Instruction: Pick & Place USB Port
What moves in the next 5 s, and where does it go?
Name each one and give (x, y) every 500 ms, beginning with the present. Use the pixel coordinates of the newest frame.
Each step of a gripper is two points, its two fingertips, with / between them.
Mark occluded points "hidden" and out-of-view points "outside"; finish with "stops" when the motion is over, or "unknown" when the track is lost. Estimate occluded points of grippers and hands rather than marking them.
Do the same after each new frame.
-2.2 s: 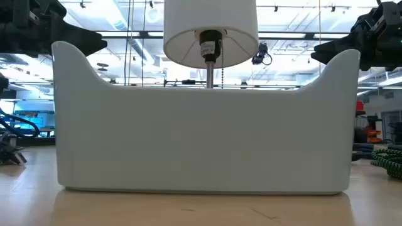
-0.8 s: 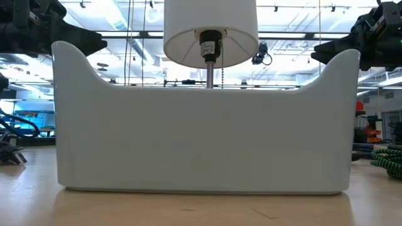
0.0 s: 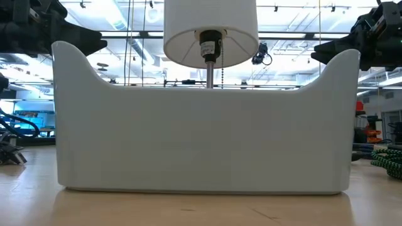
robot's left gripper: (107, 43)/(102, 36) (107, 43)/(102, 36) (107, 39)/(101, 31) (108, 31)/(105, 24) (105, 16)/(103, 10) stops
robot's right gripper: (314, 50)/(311, 56) (314, 47)/(311, 53) (315, 28)/(313, 35) (311, 7)/(313, 12) (289, 61)/(293, 61) (277, 101)/(281, 100) (279, 126)/(285, 124) (275, 137)/(287, 133) (271, 149)/(283, 145) (275, 152)/(284, 149) (282, 151)/(282, 150)

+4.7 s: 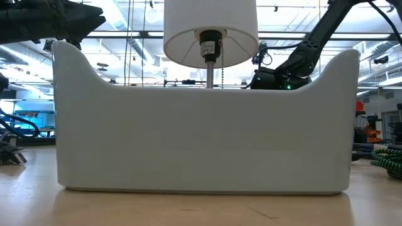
robot's right gripper: (277, 153)/(282, 151) (281, 143)/(281, 143) (262, 90)/(262, 90) (233, 80)/(233, 80) (209, 97)/(209, 98) (210, 104)/(211, 104) (215, 102)/(220, 101) (251, 101)/(256, 100) (260, 121)/(265, 121) (255, 127)/(263, 127) (252, 129)/(261, 131)

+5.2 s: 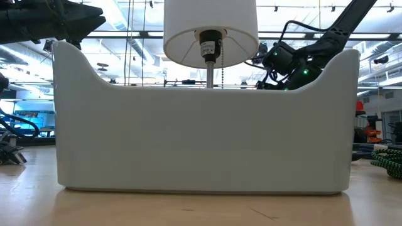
robot's right gripper: (251, 130)/(260, 132) (250, 136)/(259, 137) (249, 141)/(258, 142) (250, 141)/(260, 142) (250, 148)/(259, 148) (258, 145)/(259, 145) (258, 99)/(259, 100) (241, 77)/(242, 78) (225, 84)/(226, 84) (223, 96)/(223, 97) (224, 97)/(226, 97)

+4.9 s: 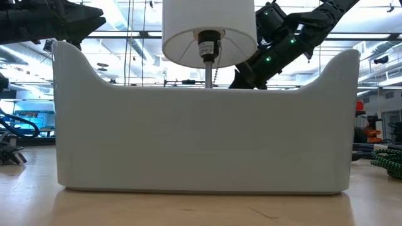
robot's right gripper: (223, 97)/(224, 97) (223, 96)/(228, 97) (256, 89)/(261, 90) (315, 109)/(322, 111) (322, 136)/(330, 136) (323, 136)/(331, 137) (317, 145)/(325, 148) (316, 145)/(326, 147) (318, 146)/(320, 146) (323, 141)/(334, 141) (311, 140)/(322, 141)

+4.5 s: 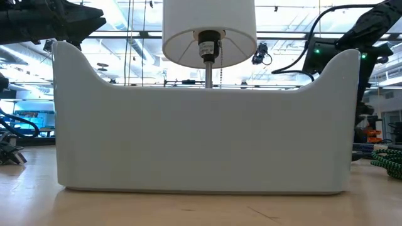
black cable with red strap: hidden hidden hidden hidden hidden (329, 11) hidden hidden hidden hidden (181, 9)
robot's right gripper: (323, 141)/(334, 141) (311, 140)/(322, 141) (306, 153)/(316, 152) (310, 149)/(311, 149) (306, 103)/(306, 103) (310, 15)/(310, 16) outside outside outside outside outside

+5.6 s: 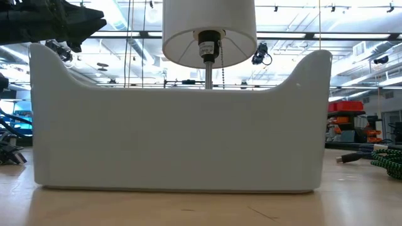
navy bundled cable: (372, 151) (372, 151) (372, 151) (372, 151) (372, 151) (372, 151) (372, 151) (372, 151) (347, 134) (306, 106) (261, 83)
robot's right gripper: outside (313, 22)/(308, 26) (343, 93)/(344, 91) (368, 116)/(370, 113) (397, 122)/(400, 120) outside outside outside outside (325, 109)/(325, 109) (250, 81)/(250, 81)

